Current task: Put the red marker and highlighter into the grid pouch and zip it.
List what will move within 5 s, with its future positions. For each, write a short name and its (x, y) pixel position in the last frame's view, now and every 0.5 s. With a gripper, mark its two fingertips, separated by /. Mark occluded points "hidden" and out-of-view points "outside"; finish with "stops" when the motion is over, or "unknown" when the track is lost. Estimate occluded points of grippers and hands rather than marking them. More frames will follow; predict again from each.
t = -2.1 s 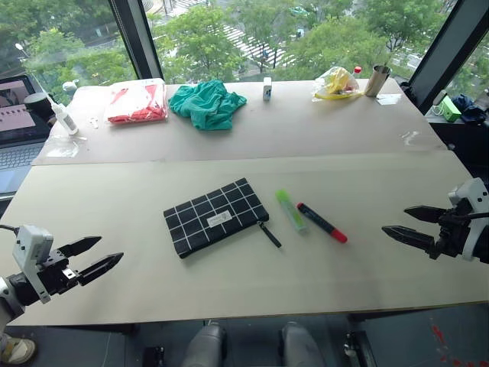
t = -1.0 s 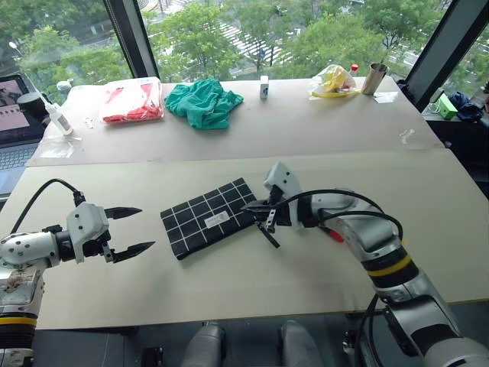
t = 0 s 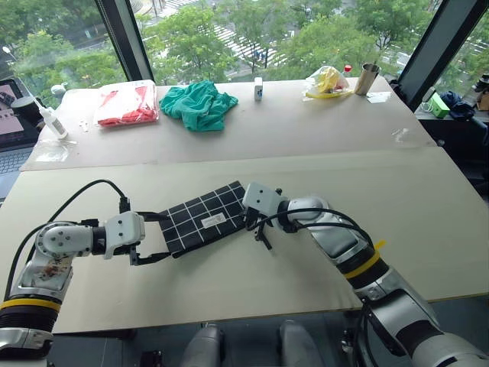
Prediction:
black grid pouch: (212, 219) (212, 218) (212, 216) (212, 214) (218, 211) (223, 208) (228, 206) (229, 207) (226, 203) (224, 203) (224, 208)
left gripper: (170, 218)/(173, 253) (180, 217)/(178, 249) (189, 230)/(187, 242) (188, 234)/(188, 239) (192, 230)/(192, 235) (196, 226)/(196, 231) (199, 222)/(200, 227) (201, 222)/(202, 226) (202, 222)/(203, 226) (202, 224)/(203, 229) (200, 227)/(201, 231)
right gripper: (244, 214)/(241, 218) (245, 214)/(243, 218) (245, 211)/(242, 215) (248, 195)/(242, 201) (255, 198)/(247, 210) (263, 200)/(251, 218) (267, 207)/(255, 225) (255, 224)/(251, 227) (245, 218)/(242, 221) (245, 206)/(242, 210) (237, 228)/(234, 232)

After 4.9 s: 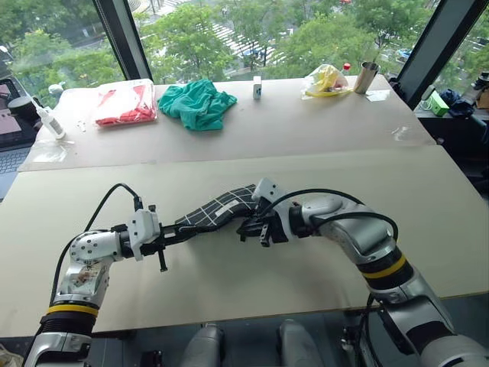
black grid pouch: (224, 209) (223, 207) (222, 205) (224, 201) (227, 212) (228, 214) (229, 211) (230, 206) stops
red and black marker: hidden hidden hidden hidden hidden hidden hidden (319, 222) (322, 217) (327, 204) (333, 191)
left gripper: (200, 226)/(201, 231) (199, 227)/(200, 232) (198, 228)/(199, 233) (198, 229)/(199, 233) (199, 229)/(199, 234) (199, 229)/(199, 234) (201, 228)/(201, 232) (200, 222)/(201, 227) (197, 217)/(198, 221) stops
right gripper: (239, 228)/(236, 232) (230, 227)/(227, 231) (221, 227)/(218, 231) (211, 233)/(208, 237) (216, 238)/(213, 242) (209, 246)/(206, 251) (216, 231)/(211, 237) (280, 196)/(272, 207) (336, 186)/(327, 198) (336, 188)/(330, 197) (337, 189)/(333, 196)

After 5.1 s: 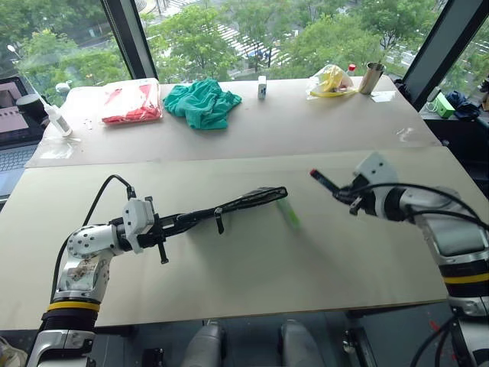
red and black marker: (334, 189) (303, 188) (292, 192) (287, 196) hidden hidden hidden hidden hidden hidden hidden
green highlighter: (288, 210) (288, 210) (288, 210) (288, 210) hidden (288, 210) (288, 210) (288, 210) (289, 211) (296, 207) (311, 186)
left gripper: (199, 215)/(201, 219) (202, 214)/(203, 218) (203, 214)/(205, 218) (205, 214)/(206, 219) (210, 214)/(210, 219) (210, 216)/(211, 221) (208, 217)/(209, 221) stops
right gripper: (337, 190)/(333, 196) (308, 185)/(306, 194) (299, 186)/(298, 197) (293, 189)/(293, 198) (250, 200)/(251, 210) (248, 193)/(249, 209) (277, 182)/(276, 205) (288, 196)/(285, 216) (295, 207)/(290, 225) (295, 201)/(290, 218) (317, 185)/(313, 196)

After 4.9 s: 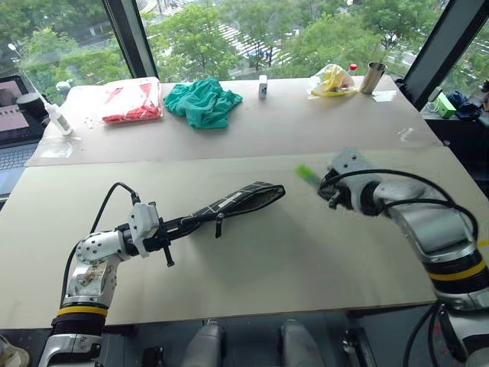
black grid pouch: (233, 203) (236, 204) (240, 205) (239, 211) (241, 212) (248, 208) (249, 207) (250, 205) (252, 210) (257, 218) (256, 216)
green highlighter: (316, 182) (292, 198) (287, 200) hidden hidden hidden hidden hidden hidden hidden hidden
left gripper: (204, 217)/(206, 222) (207, 217)/(209, 222) (211, 217)/(212, 222) (213, 219)/(214, 224) (215, 219)/(216, 224) (218, 219)/(219, 223) (220, 216)/(221, 220) (221, 213)/(223, 218) (222, 214)/(223, 219) (222, 217)/(222, 222) (219, 219)/(220, 223)
right gripper: (322, 183)/(317, 192) (301, 190)/(299, 206) (290, 193)/(290, 208) (261, 202)/(260, 220) (256, 208)/(254, 232) (313, 226)/(310, 256) (273, 227)/(269, 246) (228, 223)/(224, 231) (246, 225)/(243, 229) (281, 230)/(279, 234) (315, 223)/(310, 240)

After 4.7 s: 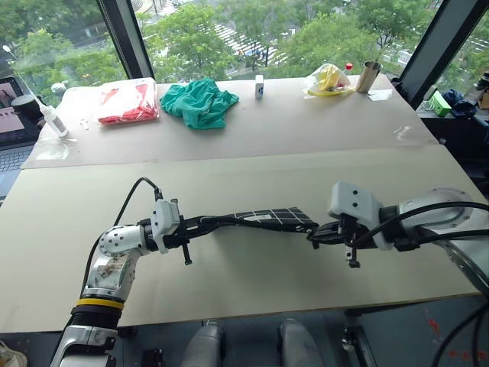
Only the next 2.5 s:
black grid pouch: (258, 220) (255, 213) (252, 212) (251, 219) (249, 227) (248, 232)
left gripper: (221, 219)/(222, 224) (218, 218)/(219, 223) (215, 218)/(215, 225) (199, 219)/(200, 234) (175, 221)/(176, 247) (153, 215)/(159, 243)
right gripper: (309, 233)/(306, 238) (319, 217)/(313, 241) (328, 215)/(318, 242) (335, 215)/(324, 241) (341, 209)/(331, 238) (345, 207)/(335, 239)

